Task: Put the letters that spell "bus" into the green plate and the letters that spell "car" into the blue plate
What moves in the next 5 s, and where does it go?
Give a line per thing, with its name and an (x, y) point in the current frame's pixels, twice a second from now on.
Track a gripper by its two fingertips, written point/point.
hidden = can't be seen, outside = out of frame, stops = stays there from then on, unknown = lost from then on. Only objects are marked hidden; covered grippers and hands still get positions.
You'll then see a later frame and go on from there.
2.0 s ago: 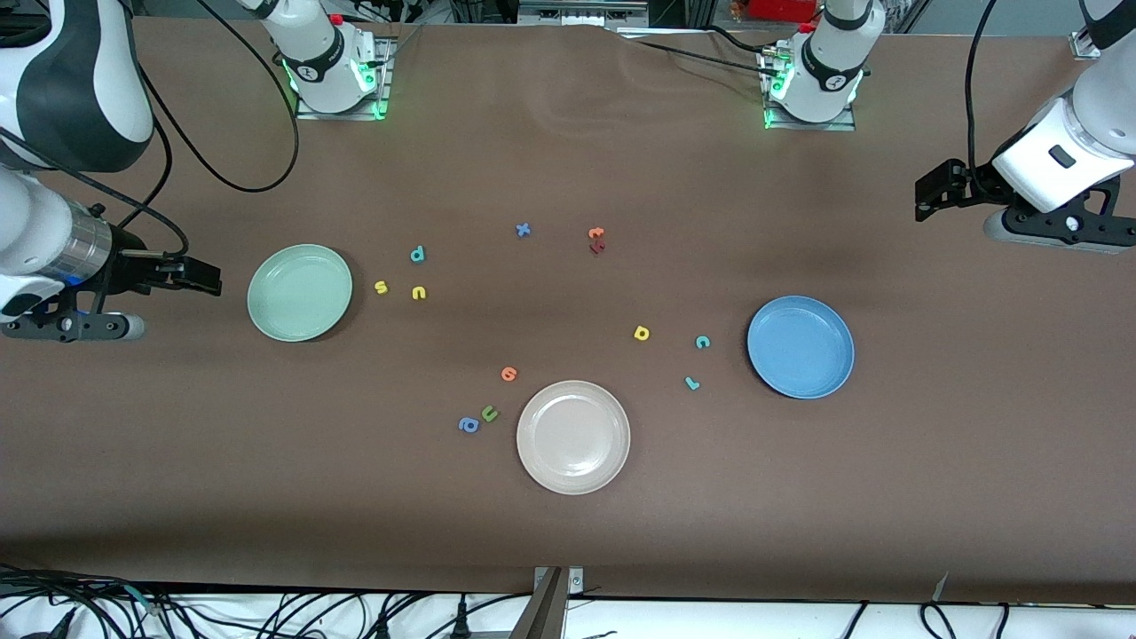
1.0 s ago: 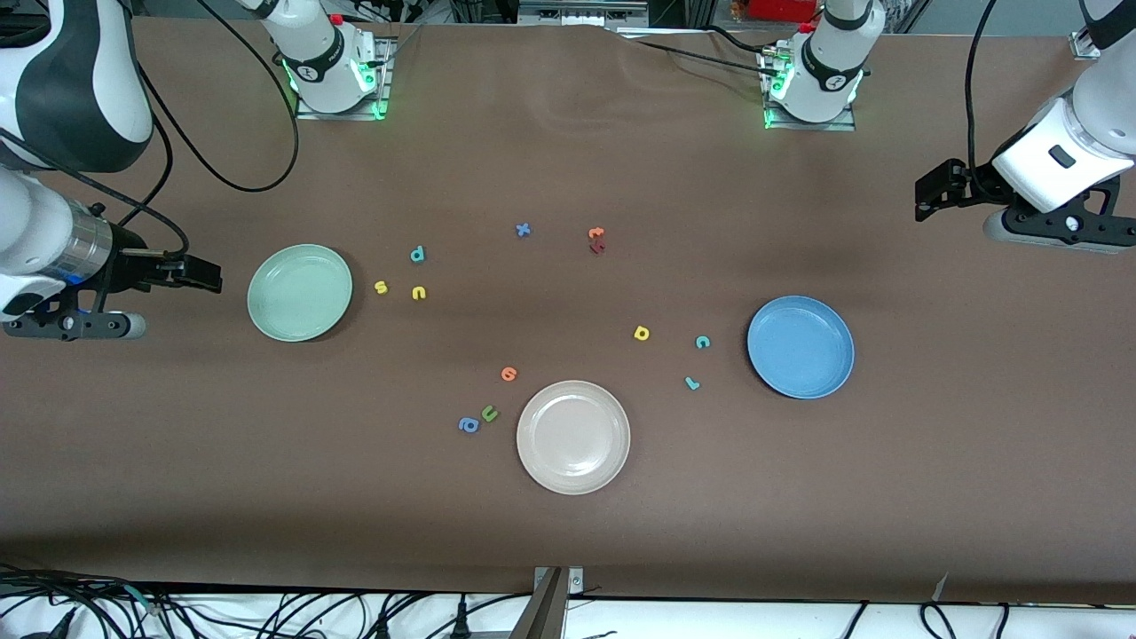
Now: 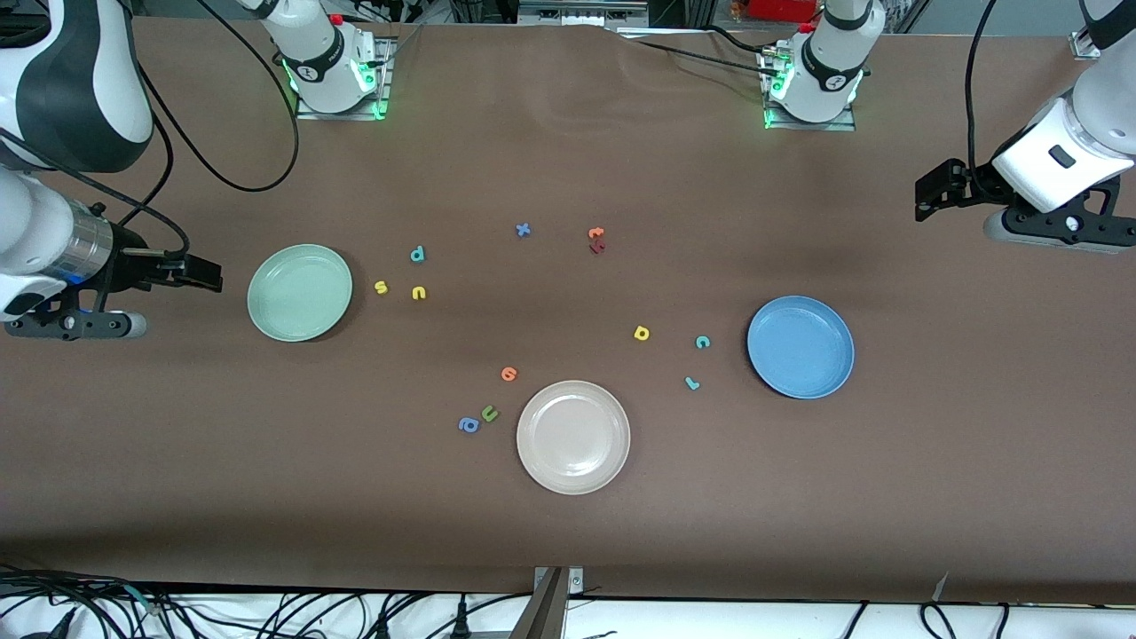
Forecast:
robot's left gripper: (918, 215)/(989, 224) (918, 215)/(989, 224) (918, 215)/(989, 224) (918, 215)/(989, 224) (918, 215)/(989, 224) (918, 215)/(989, 224) (918, 215)/(989, 224) (917, 214)/(989, 223) (917, 213)/(989, 223) (892, 239)/(958, 249) (766, 287)/(821, 305)
robot's right gripper: (154, 286)/(218, 286) (155, 285)/(219, 286) (156, 281)/(220, 281) (157, 279)/(221, 280) (157, 279)/(221, 280) (157, 279)/(221, 280) (157, 279)/(221, 279) (157, 279)/(221, 279) (163, 279)/(226, 279) (250, 290)/(310, 295) (345, 294)/(396, 304)

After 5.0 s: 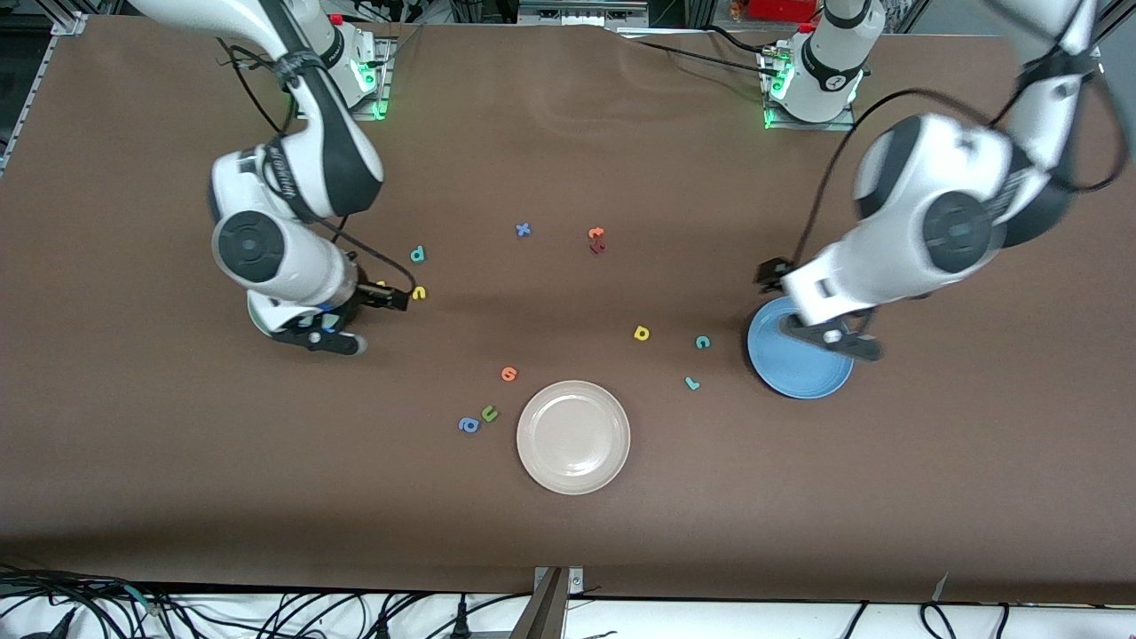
yellow letter u: (419, 293) hidden (419, 293) (419, 293) (414, 293) (394, 293) hidden hidden hidden hidden hidden
robot's left gripper: (768, 286)/(822, 305) (695, 326)/(740, 348) (686, 350)/(719, 382) (675, 360)/(705, 394) (674, 363)/(701, 394) (676, 371)/(696, 394) (681, 380)/(690, 391) (697, 377)/(707, 389) (756, 354)/(770, 369) (740, 336)/(774, 372) (693, 325)/(735, 348)
robot's right gripper: (344, 294)/(396, 304) (385, 292)/(431, 296) (401, 290)/(441, 292) (411, 289)/(436, 289) (418, 289)/(430, 289) (361, 283)/(373, 284) (287, 280)/(299, 280) (272, 289)/(284, 288) (259, 289)/(301, 288) (322, 288)/(367, 290) (363, 288)/(405, 294)

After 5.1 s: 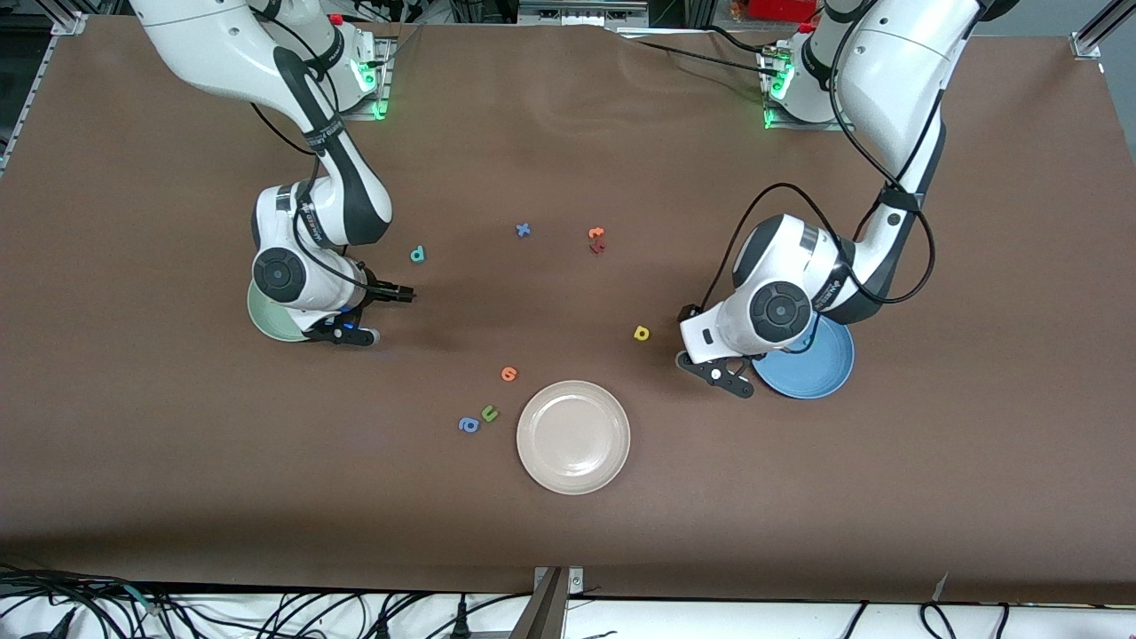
robot's left gripper: (690, 324)/(734, 345) (681, 331)/(726, 336) (679, 330)/(708, 331) (685, 337)/(711, 338) (694, 339)/(707, 340) (726, 336)/(739, 336) (769, 339)/(790, 341) (713, 328)/(760, 333) (620, 317)/(665, 329) (629, 330)/(672, 345) (627, 330)/(670, 345)
robot's right gripper: (363, 289)/(405, 294) (365, 283)/(404, 289) (373, 283)/(399, 287) (381, 284)/(392, 286) (374, 284)/(386, 286) (324, 273)/(336, 275) (301, 268)/(313, 269) (292, 269)/(319, 270) (341, 253)/(383, 264) (387, 242)/(427, 254) (398, 242)/(436, 253)

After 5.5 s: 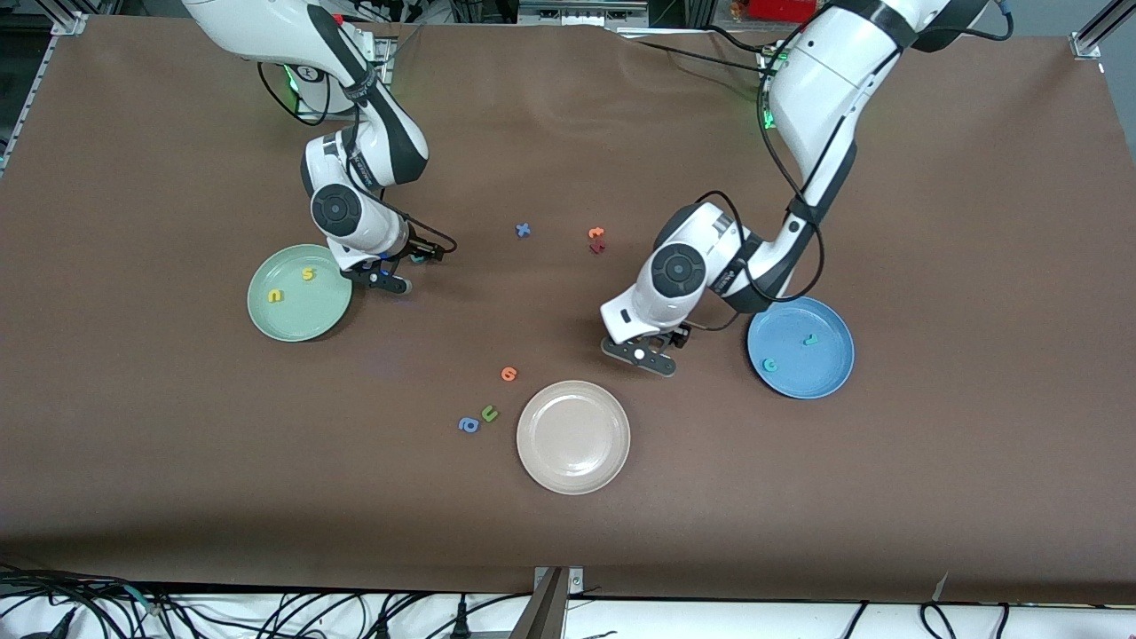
teal letter b: (417, 254) (414, 260) (410, 266) (410, 266) (410, 266) hidden hidden hidden hidden hidden (328, 280)
robot's left gripper: (620, 323)/(659, 339) (625, 324)/(648, 334) (639, 333)/(652, 337) (739, 349)/(753, 354) (770, 336)/(784, 342) (769, 333)/(812, 350) (825, 278)/(885, 298) (895, 231)/(968, 246) (898, 200)/(971, 215) stops
robot's right gripper: (406, 246)/(432, 253) (413, 248)/(425, 251) (408, 248)/(413, 249) (390, 247)/(397, 250) (383, 253)/(410, 262) (391, 263)/(417, 272) (400, 261)/(421, 268) (404, 263)/(416, 267) (349, 258)/(362, 262) (333, 262)/(347, 265) (303, 267)/(346, 275)

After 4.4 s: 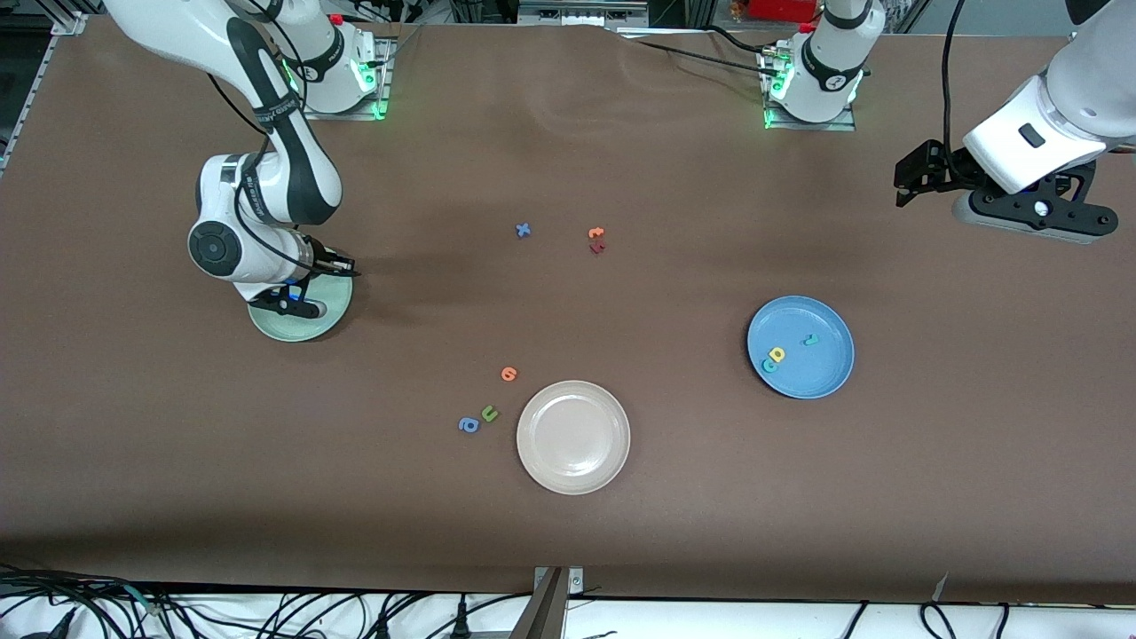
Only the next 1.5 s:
robot's right gripper: (334, 261)/(347, 264) (314, 267)/(349, 274) (264, 263)/(314, 272) (205, 248)/(264, 255)

